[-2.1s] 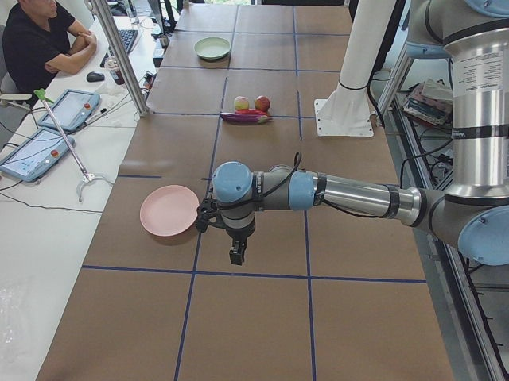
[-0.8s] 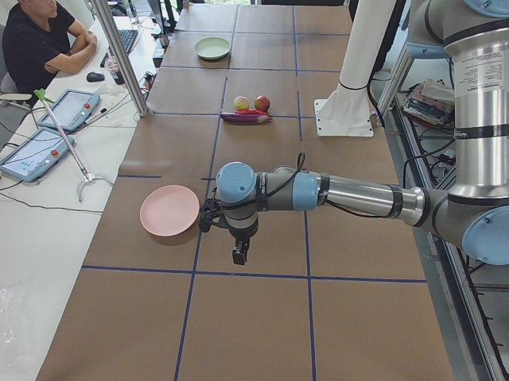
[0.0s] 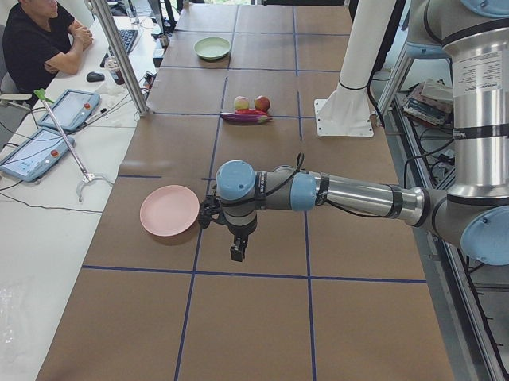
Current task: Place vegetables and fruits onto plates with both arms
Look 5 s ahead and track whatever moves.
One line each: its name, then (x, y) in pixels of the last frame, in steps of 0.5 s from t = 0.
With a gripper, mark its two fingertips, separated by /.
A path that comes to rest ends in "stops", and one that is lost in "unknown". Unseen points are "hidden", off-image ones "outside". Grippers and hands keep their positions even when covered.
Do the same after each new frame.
red pomegranate: (262, 104) (262, 104) (262, 104) (262, 104) (262, 104) (262, 104) (261, 99) (259, 85) (256, 71) (244, 58) (226, 43)
robot's left gripper: (241, 257)/(249, 229) (241, 256)/(249, 229) (241, 256)/(249, 229) (241, 256)/(249, 229) (241, 256)/(249, 229) (241, 257)/(249, 230) (241, 257)/(249, 230) (241, 257)/(249, 230) (239, 252)/(247, 225) (231, 214)/(240, 192) (235, 162)/(242, 143)
robot's right gripper: (265, 7)/(263, 1) (264, 13)/(261, 7) (256, 36)/(255, 31) (260, 68)/(264, 62) (261, 96)/(267, 88) (260, 104)/(267, 96) (257, 108)/(264, 100) (258, 98)/(263, 91) (258, 77)/(261, 69) (242, 58)/(243, 48) (225, 47)/(225, 38)

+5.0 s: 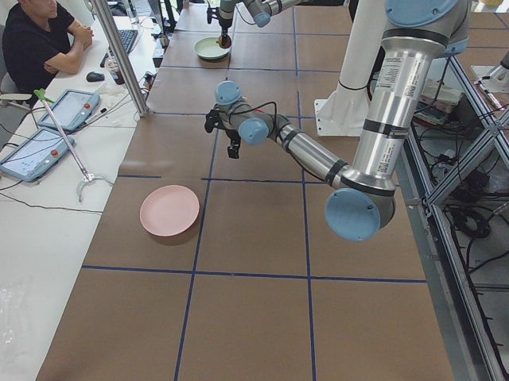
purple eggplant: hidden hidden hidden (244, 119) (244, 119) (242, 117) (219, 133) (191, 160) (167, 186) (166, 205) (165, 224)
robot's left gripper: (237, 158)/(243, 140) (248, 135)/(252, 119) (255, 126)/(257, 112) (259, 125)/(260, 112) (262, 125)/(263, 114) (262, 122)/(262, 117) (239, 126)/(239, 122) (211, 152)/(210, 148) (192, 190)/(192, 186) (188, 209)/(189, 204) (188, 215)/(188, 199)
robot's right gripper: (224, 46)/(224, 37) (217, 45)/(217, 36) (215, 44)/(216, 33) (214, 39)/(215, 30) (215, 37)/(216, 30) (215, 38)/(217, 33) (225, 52)/(230, 48) (235, 66)/(240, 61) (241, 79)/(247, 73) (246, 89)/(252, 83) (242, 98)/(249, 91)

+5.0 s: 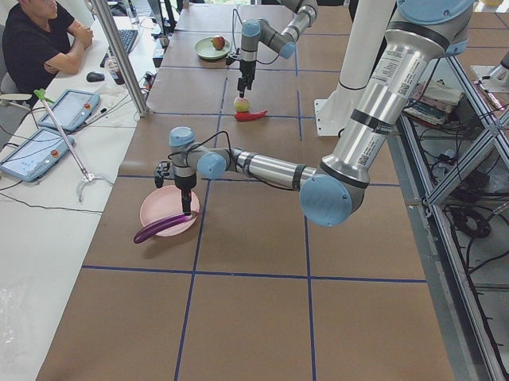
yellow-green peach: (241, 104) (241, 104) (241, 104) (236, 93) (224, 69) (218, 59) (214, 52) (210, 45) stops
red chili pepper: (250, 116) (250, 116) (250, 116) (250, 116) hidden hidden hidden (250, 116) (247, 115) (228, 132) (198, 161)
robot's left gripper: (188, 215)/(188, 199) (188, 214)/(188, 198) (187, 210)/(188, 194) (196, 188)/(196, 171) (221, 150)/(222, 135) (237, 131)/(237, 116) (243, 124)/(244, 110) (246, 124)/(247, 112) (247, 122)/(248, 114) (227, 127)/(227, 124) (188, 161)/(188, 157)
robot's right gripper: (242, 99)/(248, 92) (240, 105)/(247, 97) (239, 109)/(245, 101) (236, 104)/(242, 97) (222, 76)/(226, 69) (210, 52)/(213, 44) (207, 45)/(210, 37) (206, 46)/(210, 38) (204, 46)/(208, 36) (207, 42)/(212, 34) (216, 39)/(221, 32)

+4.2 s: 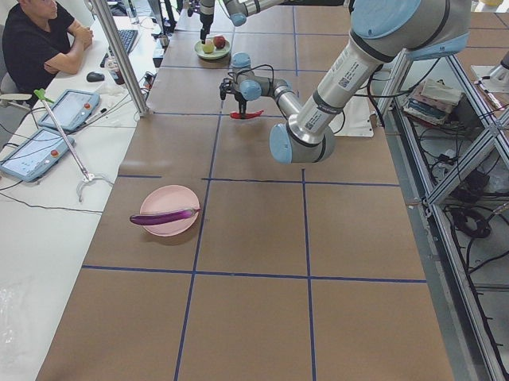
red chili pepper: (246, 115) (215, 144) (185, 174) (170, 196) (170, 210) hidden hidden hidden hidden (170, 210) (170, 210)
robot's left gripper: (243, 120)/(243, 116) (212, 139)/(212, 135) (175, 179)/(175, 175) (166, 199)/(166, 194) (167, 196)/(169, 179) (161, 206)/(168, 188) (160, 243)/(171, 220) (177, 267)/(188, 240) (220, 278)/(227, 249) (234, 283)/(237, 254) (245, 262)/(246, 233)
robot's right gripper: (204, 45)/(208, 35) (211, 41)/(216, 33) (218, 38)/(223, 32) (219, 39)/(224, 32) (217, 34)/(223, 29) (218, 22)/(223, 16) (228, 10)/(231, 2) (251, 4)/outside (267, 2)/outside stops

